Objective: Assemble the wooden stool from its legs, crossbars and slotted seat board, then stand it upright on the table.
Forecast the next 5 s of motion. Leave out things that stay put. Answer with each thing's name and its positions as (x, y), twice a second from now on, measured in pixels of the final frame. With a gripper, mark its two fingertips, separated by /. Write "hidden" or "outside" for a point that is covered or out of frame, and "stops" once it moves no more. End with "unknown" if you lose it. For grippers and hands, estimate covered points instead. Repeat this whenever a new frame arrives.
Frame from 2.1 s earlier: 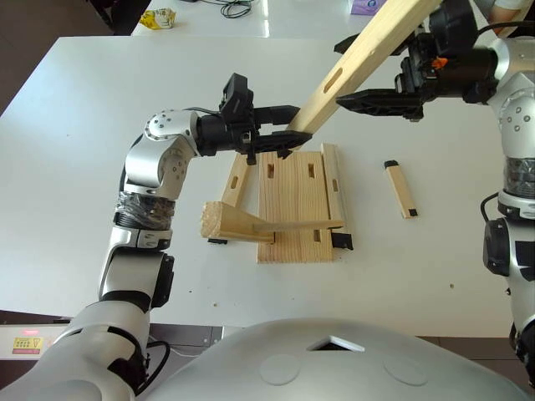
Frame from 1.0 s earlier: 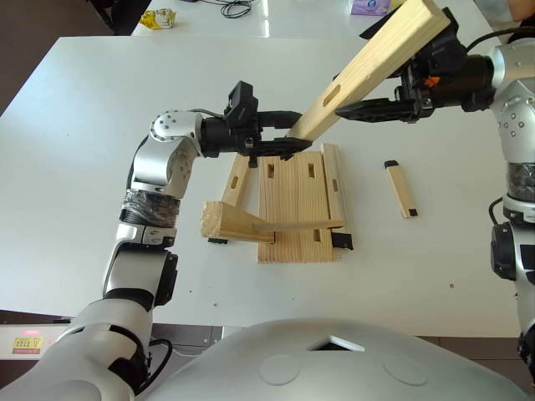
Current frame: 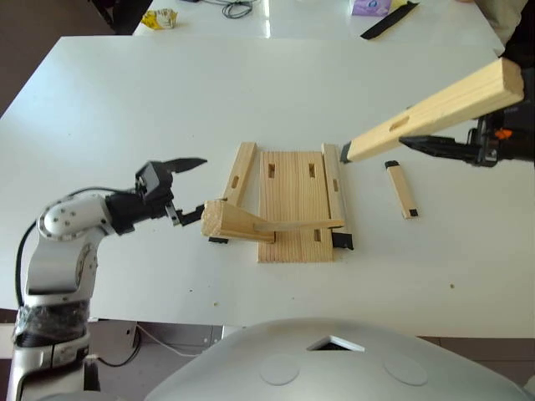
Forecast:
wooden stool leg: (433, 112) (413, 154) (392, 196) (385, 208) (381, 213) (380, 220) (378, 227) (373, 223) (367, 215) (359, 212) (350, 209)
wooden stool leg: (236, 225) (238, 225) (240, 226) (238, 226) (234, 226) (233, 231) (233, 236) (231, 233) (230, 230) (228, 227) (226, 224)
left gripper: (207, 160)/(226, 201) (218, 172)/(230, 219) (229, 184)/(233, 236) (229, 197)/(235, 249) (227, 211)/(236, 261) (235, 211)/(244, 259) (243, 212)/(252, 257) (248, 209)/(259, 253) (252, 206)/(266, 249) (252, 204)/(266, 246) (252, 202)/(266, 244)
right gripper: (405, 109)/(399, 139) (385, 150)/(382, 179) (366, 191)/(365, 219) (360, 201)/(359, 230) (357, 204)/(355, 233) (353, 211)/(353, 240) (349, 218)/(350, 248) (346, 215)/(348, 244) (344, 210)/(346, 238) (336, 207)/(340, 235) (328, 204)/(334, 232)

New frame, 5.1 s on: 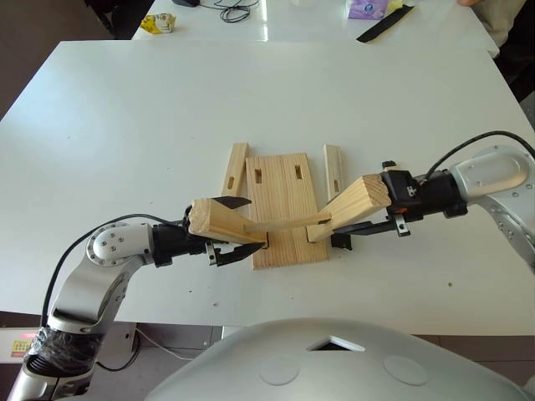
slotted wooden seat board: (285, 210) (278, 204) (275, 197) (284, 199) (283, 198) (283, 198) (283, 198) (282, 198) (281, 197) (291, 193) (293, 192)
wooden stool leg: (349, 208) (336, 196) (328, 191) (345, 196) (342, 197) (343, 197) (343, 197) (341, 197) (339, 196) (349, 194) (354, 191)
wooden stool leg: (226, 224) (221, 214) (218, 197) (228, 203) (225, 204) (226, 204) (226, 204) (224, 203) (222, 201) (235, 188) (242, 190)
short wooden crossbar: (287, 222) (280, 212) (273, 203) (288, 208) (285, 208) (285, 208) (285, 208) (284, 207) (282, 206) (293, 200) (298, 200)
left gripper: (252, 201)/(266, 243) (246, 195)/(261, 233) (243, 193)/(259, 227) (249, 195)/(263, 232) (221, 206)/(236, 246) (158, 144)/(186, 176) (178, 140)/(202, 172) (152, 134)/(192, 161) (115, 126)/(176, 147) (194, 116)/(239, 143) (191, 138)/(232, 162)
right gripper: (327, 203)/(333, 231) (318, 194)/(322, 219) (311, 191)/(311, 215) (338, 189)/(340, 219) (396, 160)/(390, 199) (412, 61)/(405, 95) (329, 105)/(317, 140) (378, 123)/(355, 145) (461, 134)/(424, 139) (375, 100)/(343, 108) (395, 116)/(368, 124)

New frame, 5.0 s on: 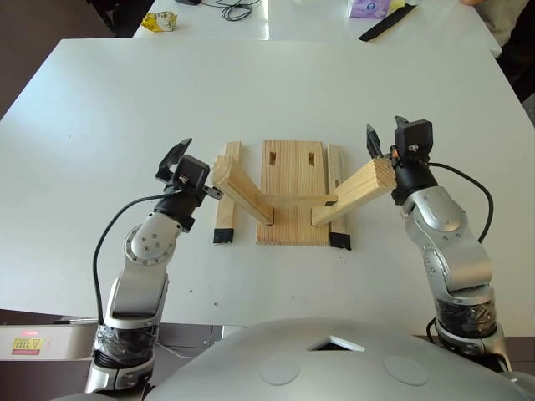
slotted wooden seat board: (293, 192) (293, 192) (293, 192) (293, 192) (293, 192) (293, 192) (293, 192) (291, 191) (281, 185) (273, 184) (265, 183)
wooden stool leg: (354, 191) (354, 191) (354, 191) (353, 191) (352, 190) (352, 190) (353, 191) (354, 183) (347, 149) (337, 136) (327, 123)
wooden stool leg: (242, 190) (242, 190) (243, 190) (243, 190) (243, 190) (243, 190) (242, 190) (245, 191) (261, 191) (275, 188) (289, 185)
short wooden crossbar: (298, 200) (298, 200) (298, 200) (298, 200) (298, 200) (298, 200) (298, 200) (298, 196) (301, 179) (303, 167) (305, 156)
wooden leg with black-taped end: (228, 193) (228, 193) (218, 190) (191, 196) (172, 201) (167, 203) stops
wooden leg with black-taped end: (337, 196) (337, 196) (338, 197) (370, 204) (394, 207) (401, 207) stops
left gripper: (191, 138)/(232, 162) (211, 152)/(242, 178) (206, 165)/(233, 197) (176, 172)/(208, 197) (157, 179)/(191, 199) (191, 140)/(224, 165) (247, 110)/(272, 141) (284, 118)/(299, 151) (254, 120)/(272, 152) (249, 138)/(268, 170) (244, 157)/(263, 188)
right gripper: (395, 116)/(368, 124) (363, 143)/(341, 152) (340, 165)/(324, 178) (375, 172)/(358, 187) (400, 177)/(380, 189) (384, 190)/(367, 206) (346, 225)/(339, 249) (322, 242)/(320, 268) (334, 209)/(326, 230) (344, 200)/(333, 220) (354, 190)/(341, 209)

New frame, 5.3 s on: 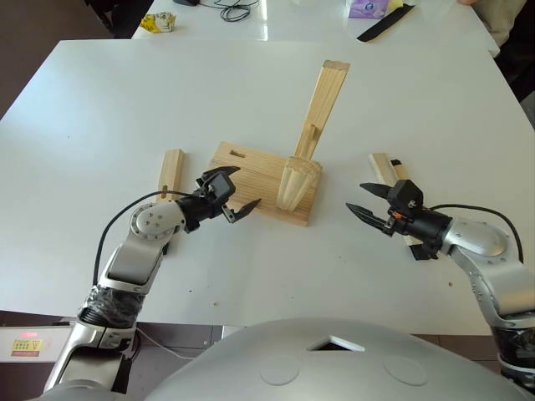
slotted wooden seat board: (260, 183) (260, 183) (260, 183) (260, 183) (265, 183) (281, 178) (294, 176) (295, 185) (292, 184) (294, 186) (300, 191)
wooden stool leg: (321, 114) (321, 114) (321, 114) (322, 114) (324, 113) (329, 98) (320, 86) (289, 89) (283, 89) (274, 93) (263, 104)
wooden stool leg: (297, 184) (297, 184) (297, 184) (297, 184) (306, 182) (344, 160) (371, 133) (365, 116) (360, 114) (354, 109) (348, 105)
short wooden crossbar: (306, 149) (306, 149) (306, 149) (307, 149) (311, 147) (330, 134) (339, 121) (324, 114) (319, 113) (312, 113) (305, 117)
short crossbar with black-taped ends: (408, 187) (408, 187) (408, 187) (408, 187) (408, 187) (409, 187) (412, 187) (419, 186) stops
left gripper: (241, 168)/(261, 199) (206, 96)/(232, 131) (179, 77)/(205, 112) (186, 101)/(205, 135) (201, 124)/(213, 157) (219, 134)/(227, 169) (242, 154)/(246, 193) (270, 187)/(268, 233) (240, 152)/(250, 191) (233, 145)/(247, 178) (256, 164)/(266, 199)
right gripper: (359, 185)/(345, 203) (326, 215)/(316, 236) (318, 230)/(309, 253) (317, 231)/(308, 253) (324, 216)/(313, 235) (353, 183)/(338, 198) (368, 163)/(351, 176) (355, 156)/(339, 170) (349, 154)/(335, 170) (345, 151)/(332, 169) (344, 155)/(332, 174)

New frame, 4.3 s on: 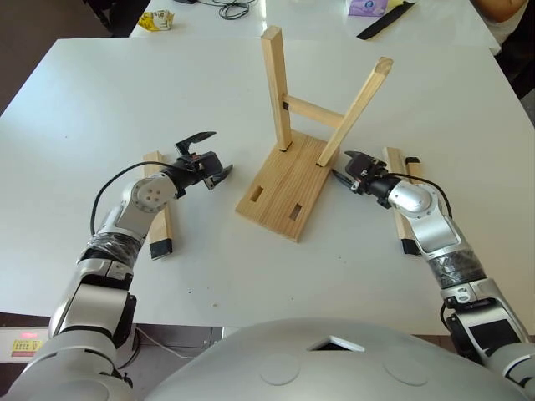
slotted wooden seat board: (289, 184) (301, 189) (299, 195) (295, 199) (293, 201) (293, 203) (293, 203) (293, 203) (295, 206) stops
wooden stool leg: (278, 89) (267, 100) (256, 109) (253, 112) (252, 114) (252, 116) (252, 116) (252, 116) (254, 119) stops
wooden stool leg: (355, 112) (352, 104) (341, 107) (340, 112) (339, 115) (339, 117) (340, 117) (340, 117) (342, 119) stops
short wooden crossbar: (314, 112) (309, 114) (298, 120) (296, 124) (296, 127) (295, 129) (295, 129) (295, 129) (297, 132) stops
left gripper: (217, 132)/(233, 165) (257, 164)/(267, 199) (254, 164)/(264, 199) (250, 164)/(260, 200) (236, 153)/(253, 187) (194, 95)/(230, 126) (144, 12)/(202, 36) outside (232, 0)/(288, 0) outside (109, 137)/(145, 128)
right gripper: (344, 152)/(331, 170) (346, 150)/(334, 168) (340, 163)/(329, 182) (338, 169)/(327, 188) (342, 171)/(331, 189) (379, 127)/(361, 141) (434, 43)/(405, 50) outside (355, 0)/(319, 0) outside outside

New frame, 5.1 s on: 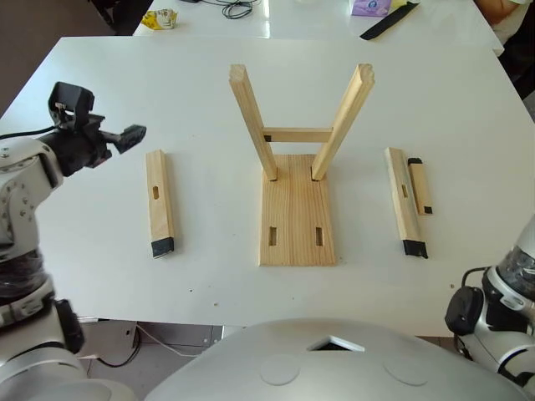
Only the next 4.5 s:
short crossbar with black-taped ends: (419, 186) (419, 186) (419, 186) (419, 186) (419, 186) (419, 186) (422, 186) (426, 186) (424, 184) (422, 174)
left gripper: (109, 137)/(145, 128) (158, 142)/(192, 145) (206, 148)/(239, 161) (207, 149)/(240, 161) (208, 150)/(241, 161) (208, 151)/(242, 160) (209, 152)/(243, 160) (210, 152)/(245, 161) (213, 152)/(247, 161) (183, 135)/(219, 143)
right gripper: outside outside (408, 160)/(397, 164) (417, 166)/(404, 172) (425, 173)/(411, 180) (430, 180)/(414, 189) (429, 187)/(414, 197) (433, 187)/(419, 196) (432, 186)/(420, 193) (421, 173)/(421, 185)

